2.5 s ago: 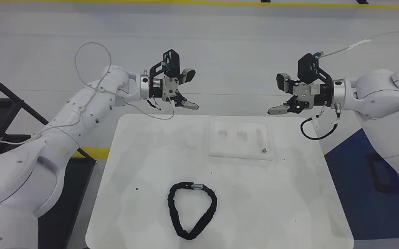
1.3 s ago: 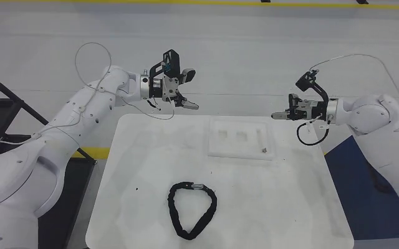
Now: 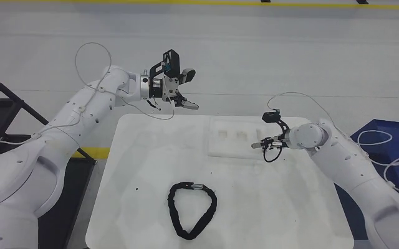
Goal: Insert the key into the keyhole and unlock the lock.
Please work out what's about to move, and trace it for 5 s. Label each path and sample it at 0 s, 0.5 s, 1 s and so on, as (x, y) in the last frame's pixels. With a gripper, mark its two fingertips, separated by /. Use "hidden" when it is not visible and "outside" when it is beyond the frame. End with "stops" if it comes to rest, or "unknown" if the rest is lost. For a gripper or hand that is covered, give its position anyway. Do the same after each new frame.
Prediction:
small metal key: (264, 150) (264, 150) (264, 150) (264, 150) (264, 149) (263, 141) (261, 130) (267, 121) (269, 119) stops
robot's left gripper: (194, 74)/(198, 110) (194, 74)/(198, 110) (194, 74)/(198, 110) (194, 74)/(198, 110) (194, 74)/(198, 110) (194, 74)/(198, 110) (194, 74)/(198, 110) (194, 74)/(198, 110) (194, 74)/(198, 110) (197, 88)/(199, 124) (200, 122)/(197, 157)
robot's right gripper: (251, 147)/(274, 143) (254, 152)/(269, 149) (257, 152)/(267, 151) (258, 152)/(265, 151) (262, 152)/(263, 152) (263, 141)/(264, 141) (257, 131)/(257, 131) (267, 122)/(267, 122) (269, 119)/(270, 119) stops

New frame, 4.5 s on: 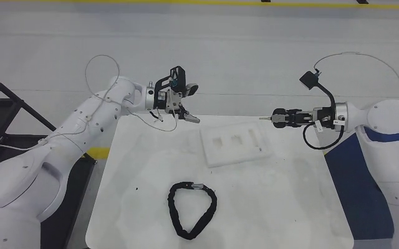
small metal key: (269, 118) (269, 118) (269, 118) (269, 118) (269, 118) (269, 118) (269, 118) (269, 118) (269, 118) (270, 140) (274, 152)
black chain lock: (192, 209) (192, 209) (192, 209) (192, 209) (192, 209) (192, 209) (192, 209) (193, 209) (196, 207) (218, 193) (232, 180)
robot's left gripper: (197, 88)/(199, 124) (200, 122)/(197, 157) (206, 156)/(196, 190) (205, 157)/(195, 191) (201, 167)/(191, 201) (198, 171)/(187, 204) (199, 177)/(192, 200) (199, 184)/(196, 192) (210, 183)/(208, 186) (233, 181)/(232, 185) (244, 171)/(243, 175)
robot's right gripper: (269, 119)/(270, 119) (269, 119)/(270, 119) (269, 119)/(270, 119) (269, 119)/(270, 119) (269, 119)/(270, 119) (269, 119)/(270, 119) (269, 119)/(270, 119) (269, 119)/(270, 119) (269, 119)/(270, 119) (271, 139)/(272, 139) (275, 153)/(275, 152)

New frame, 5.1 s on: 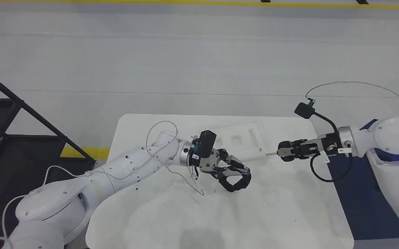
small metal key: (275, 153) (275, 154) (273, 159) (269, 167) (266, 171) (262, 173) (256, 175) (250, 184) (243, 187) (246, 182) (251, 177)
robot's left gripper: (244, 169)/(243, 173) (244, 167)/(244, 171) (242, 162)/(242, 166) (244, 170)/(243, 174) (238, 169)/(237, 173) (237, 169)/(237, 173) (236, 165)/(235, 169) (242, 175)/(241, 179) (244, 176)/(243, 180) (242, 174)/(242, 178) (244, 170)/(244, 174)
robot's right gripper: (276, 153)/(276, 153) (277, 154)/(277, 153) (275, 157)/(275, 157) (271, 167)/(271, 167) (265, 172)/(266, 172) (264, 173)/(264, 172) (255, 177)/(255, 176) (250, 185)/(251, 184) (244, 190)/(244, 189) (246, 185)/(246, 184) (251, 177)/(252, 177)

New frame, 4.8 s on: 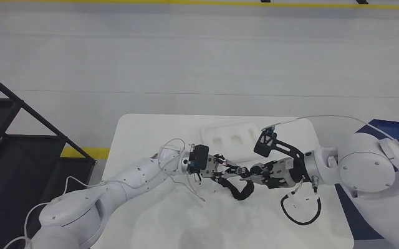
small metal key: (249, 179) (256, 174) (258, 172) (258, 172) (256, 171) (255, 170) (253, 168) (253, 165) (254, 162) (254, 159) (256, 157)
robot's left gripper: (241, 170)/(240, 174) (247, 171)/(246, 175) (246, 171)/(246, 175) (247, 169)/(247, 173) (248, 169)/(248, 173) (250, 170)/(250, 174) (246, 169)/(246, 173) (242, 167)/(242, 171) (242, 161)/(242, 165) (241, 161)/(241, 165) (244, 159)/(244, 162)
robot's right gripper: (250, 179)/(250, 178) (254, 174)/(254, 173) (257, 172)/(257, 172) (257, 173)/(258, 172) (259, 173)/(259, 172) (256, 171)/(257, 171) (250, 169)/(250, 169) (244, 168)/(256, 157) (259, 186)/(265, 145) (258, 184)/(266, 144) (255, 190)/(264, 146)

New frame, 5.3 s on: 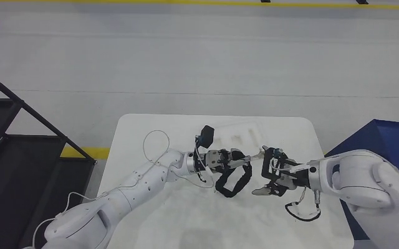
small metal key: (257, 156) (258, 161) (257, 163) (257, 165) (257, 166) (257, 168) (254, 171) (248, 175) (245, 184) (243, 190) (243, 190)
black chain lock: (233, 178) (234, 179) (234, 180) (234, 181) (234, 181) (237, 184) (242, 189) (237, 190) stops
robot's left gripper: (245, 158)/(246, 161) (247, 163)/(247, 166) (246, 165)/(246, 168) (246, 167)/(246, 170) (246, 168)/(246, 171) (248, 171)/(248, 174) (242, 172)/(241, 175) (236, 171)/(237, 181) (235, 151)/(234, 186) (210, 111)/(210, 147) (202, 102)/(202, 139)
robot's right gripper: (253, 197)/(260, 152) (258, 192)/(264, 146) (257, 183)/(261, 149) (255, 173)/(257, 157) (253, 165)/(253, 165) (252, 168)/(252, 167) (258, 171)/(264, 152) (263, 182)/(273, 146) (259, 177)/(263, 137) (253, 147)/(256, 109) (252, 132)/(256, 95)

